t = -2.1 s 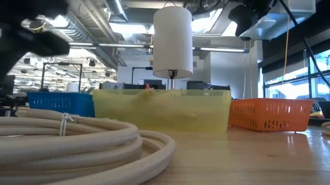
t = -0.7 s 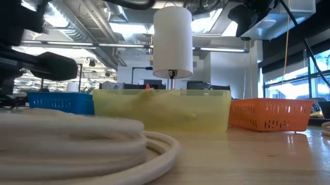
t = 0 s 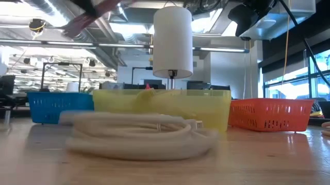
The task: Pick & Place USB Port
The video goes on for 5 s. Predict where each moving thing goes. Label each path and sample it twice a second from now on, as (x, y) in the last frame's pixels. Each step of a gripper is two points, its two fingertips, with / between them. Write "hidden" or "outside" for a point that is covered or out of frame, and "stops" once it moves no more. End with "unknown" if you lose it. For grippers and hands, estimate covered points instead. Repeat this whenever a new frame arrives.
pink cable bundle: (94, 14) (100, 44) (96, 72) (94, 88) (89, 98) stops
blue plastic basket: (62, 108) (62, 108) (62, 108) (60, 108) (53, 108) stops
robot's left gripper: (97, 18)/(97, 18) (99, 43)/(100, 43) (94, 75)/(95, 75) (92, 84)/(92, 84) (80, 107)/(81, 107) (83, 97)/(93, 96) (90, 44)/(95, 33) (20, 63)/(32, 51) outside outside outside

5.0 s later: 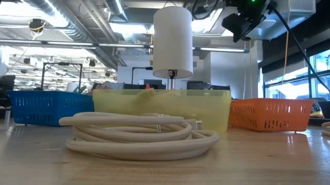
gray cable bundle: hidden hidden hidden (78, 13) (100, 26) (128, 28) (149, 17) (165, 11) (178, 7) (190, 7) (220, 10)
robot's left gripper: outside outside outside outside (101, 25)/(101, 25) (138, 1)/(137, 1) outside outside outside outside (172, 5)/outside
robot's right gripper: (235, 42)/(242, 36) (229, 41)/(237, 36) (227, 41)/(234, 36) (234, 42)/(241, 36) (242, 42)/(249, 37) (240, 39)/(248, 35) (216, 27)/(224, 25) (192, 2)/(198, 6) outside/(186, 4) outside/(181, 0) (205, 10)/(206, 10)

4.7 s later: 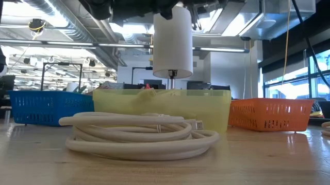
gray cable bundle: (194, 8) (237, 11) (254, 29) (262, 65) (257, 86) (254, 97) (252, 104) stops
robot's left gripper: outside (147, 21)/(147, 18) (105, 24)/(106, 23) (103, 40)/(105, 40) (111, 32)/(114, 32) (112, 31)/(114, 31) (112, 31)/(115, 31) (114, 30)/(115, 30) (116, 29)/(117, 26) (121, 21)/(122, 17) (123, 17)/(123, 12)
robot's right gripper: (184, 5)/(185, 5) (223, 11)/(224, 12) (246, 32)/(248, 33) (255, 70)/(257, 70) (249, 93)/(251, 94) (257, 111)/(259, 111) (250, 110)/(260, 111) (244, 78)/(255, 79) (296, 60)/(301, 62) outside outside

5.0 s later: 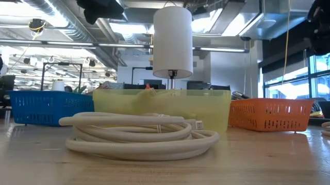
orange plastic basket: (270, 115) (270, 115) (270, 115) (269, 115) (262, 114) (264, 114) stops
beige coiled USB cable: (327, 129) (327, 129) (328, 129) (321, 88) (307, 58) (307, 49) (275, 26) (223, 39) (193, 59) (191, 81) (192, 95)
robot's right gripper: outside outside outside outside (274, 7)/(275, 7) (290, 3)/(290, 4) outside (193, 0)/(193, 1) (170, 27)/(170, 27) (172, 72)/(172, 73) (160, 91)/(160, 91)

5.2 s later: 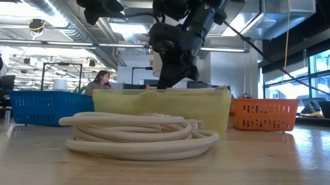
black cable bundle: hidden hidden hidden hidden hidden hidden hidden hidden (298, 82) (262, 42) (257, 53)
robot's right gripper: (160, 91)/(160, 91) (159, 96)/(164, 98) (169, 76)/(176, 79) (264, 34)/(260, 49) outside outside outside outside outside (246, 44)/(247, 44) (262, 50)/(263, 50)

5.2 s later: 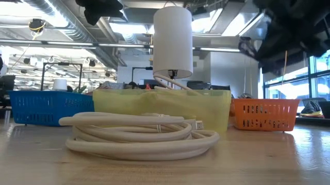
black cable bundle: (259, 58) (256, 80) (258, 95) (259, 101) stops
robot's right gripper: (256, 59)/(256, 59) (252, 81)/(253, 81) (260, 103)/(260, 104) (254, 100)/(262, 102) (259, 61)/(270, 65) outside outside outside outside outside outside

